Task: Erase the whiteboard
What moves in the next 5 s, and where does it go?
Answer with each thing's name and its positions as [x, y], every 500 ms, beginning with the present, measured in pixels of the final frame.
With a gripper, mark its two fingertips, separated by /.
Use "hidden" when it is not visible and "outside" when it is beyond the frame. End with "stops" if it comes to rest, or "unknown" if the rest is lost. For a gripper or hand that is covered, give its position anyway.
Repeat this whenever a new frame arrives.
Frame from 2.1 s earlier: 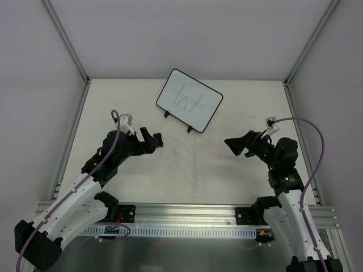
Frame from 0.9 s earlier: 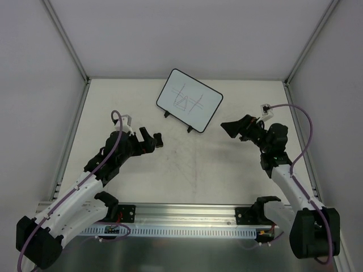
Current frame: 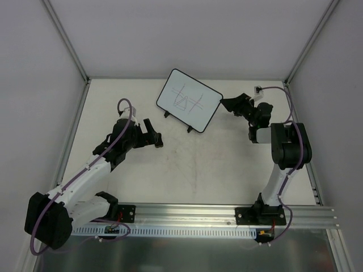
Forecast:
small black eraser: [158, 140] [158, 140] [158, 140] [158, 140] [158, 140] [158, 140] [158, 140] [157, 140] [158, 134] [161, 112] [164, 96]
left gripper: [155, 143]/[159, 135] [154, 141]/[159, 134] [154, 140]/[158, 133] [154, 138]/[159, 133] [151, 136]/[162, 134] [148, 137]/[166, 135] [144, 141]/[166, 138] [147, 141]/[165, 139] [152, 135]/[163, 133] [158, 113]/[165, 111] [161, 98]/[167, 94]
right gripper: [220, 101]/[229, 112] [219, 93]/[229, 105] [216, 97]/[225, 107] [216, 100]/[218, 102] stops

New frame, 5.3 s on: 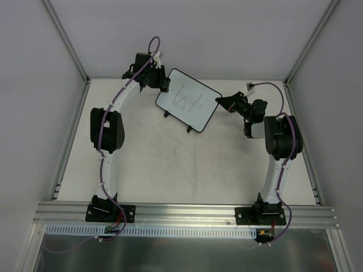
small black eraser: [166, 85] [170, 84] [172, 86] [169, 96] [168, 104] [175, 92] [178, 83] [178, 86] [175, 98] [172, 107] [172, 97]
left gripper: [163, 87]/[168, 83] [168, 86]/[173, 83] [169, 89]/[175, 85] [167, 97]/[173, 94] [165, 104]/[171, 102] [172, 93]/[178, 91] [175, 85]/[181, 82] [175, 88]/[181, 85] [172, 99]/[178, 96] [169, 108]/[175, 106] [169, 98]/[175, 96]

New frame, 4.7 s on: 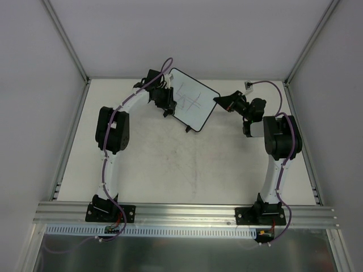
small black eraser: [171, 108] [172, 92] [172, 89] [172, 109] [170, 122] [169, 113] [172, 100] [175, 91] [175, 95] [174, 107] [174, 117]
left gripper: [168, 108]/[175, 106] [169, 94]/[175, 91] [169, 91]/[175, 88] [169, 109]/[175, 107] [167, 122]/[173, 120] [167, 115]/[173, 112] [169, 101]/[175, 98] [172, 93]/[177, 90] [172, 97]/[178, 94] [172, 109]/[178, 105] [171, 119]/[177, 116]

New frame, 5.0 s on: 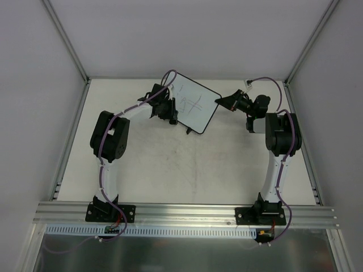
black-framed whiteboard: [188, 102] [189, 100] [189, 97] [187, 102] [186, 105] [185, 105] [185, 105] [184, 109] stops
small black eraser: [174, 117] [174, 114] [176, 103] [180, 88] [177, 93] [173, 105] [172, 111] [174, 95] [175, 98] [173, 114] [171, 118]
left gripper: [171, 119]/[177, 116] [171, 115]/[177, 113] [174, 105]/[180, 102] [177, 91]/[183, 87] [174, 95]/[180, 92] [170, 107]/[176, 104] [170, 113]/[176, 110] [172, 97]/[178, 94] [172, 100]/[178, 98] [170, 115]/[176, 113] [168, 119]/[175, 117]

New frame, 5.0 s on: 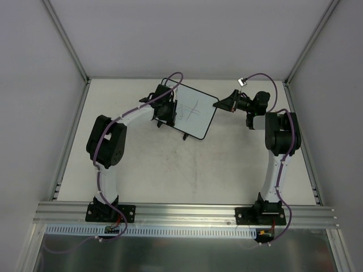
small black eraser: [171, 118] [169, 108] [167, 104] [164, 104] [163, 103] [165, 102] [170, 99] [174, 97] [175, 101] [171, 118] [171, 114]
left gripper: [168, 120]/[175, 118] [166, 111]/[173, 107] [164, 108]/[170, 104] [162, 107]/[168, 104] [160, 107]/[166, 103] [162, 105]/[168, 102] [167, 101]/[173, 98] [171, 100]/[177, 97] [172, 103]/[178, 101] [168, 119]/[175, 118] [169, 115]/[175, 114]

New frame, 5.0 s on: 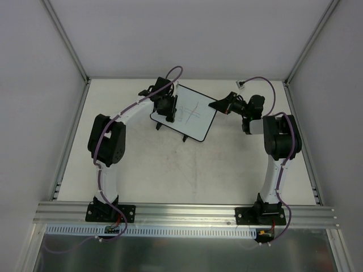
small black eraser: [171, 115] [173, 105] [174, 99] [170, 117] [170, 122] [175, 114] [181, 104] [180, 111] [178, 127] [181, 116] [184, 105]
left gripper: [168, 116]/[175, 114] [170, 106]/[176, 104] [171, 100]/[177, 98] [167, 117]/[173, 116] [166, 122]/[173, 122] [172, 115]/[179, 114] [178, 105]/[185, 104] [178, 112]/[184, 111] [175, 129]/[181, 126] [178, 118]/[184, 115] [181, 107]/[187, 104]

